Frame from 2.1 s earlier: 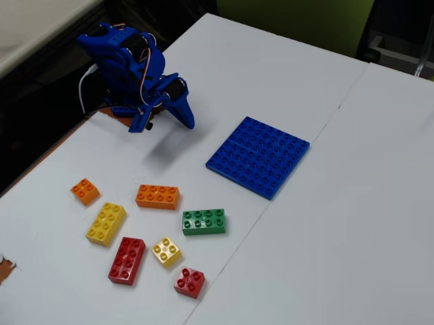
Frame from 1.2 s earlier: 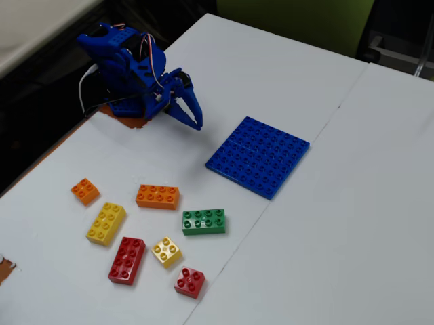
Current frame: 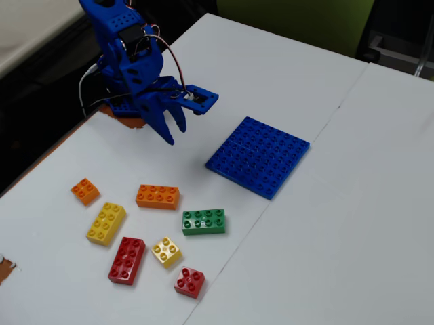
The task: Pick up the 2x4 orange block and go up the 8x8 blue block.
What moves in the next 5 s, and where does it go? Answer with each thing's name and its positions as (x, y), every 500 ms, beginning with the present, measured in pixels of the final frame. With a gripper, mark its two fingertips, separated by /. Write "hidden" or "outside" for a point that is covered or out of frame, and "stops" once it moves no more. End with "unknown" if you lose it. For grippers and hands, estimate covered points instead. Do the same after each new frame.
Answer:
orange 2x4 block: (157, 196) (157, 196) (157, 196) (157, 196) (156, 198) (151, 172) (193, 116) (235, 60) (244, 76) (253, 93) (250, 111)
gripper: (175, 146)/(185, 135) (154, 178)/(165, 161) (153, 201)/(165, 181) (155, 211)/(167, 190) (156, 212)/(164, 200) (148, 184)/(159, 173) (176, 116)/(190, 107) (236, 73)/(249, 60) (244, 63)/(257, 50) (250, 106)/(262, 94) (246, 123)/(258, 112)

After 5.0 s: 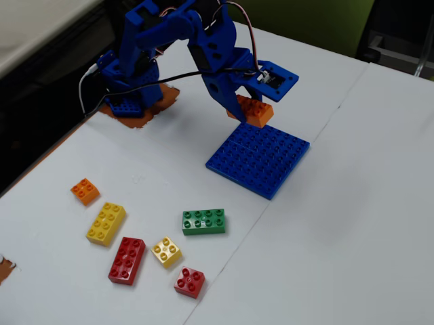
orange 2x4 block: (250, 111) (248, 118) stops
gripper: (246, 123)/(258, 112) (244, 132)/(256, 121) stops

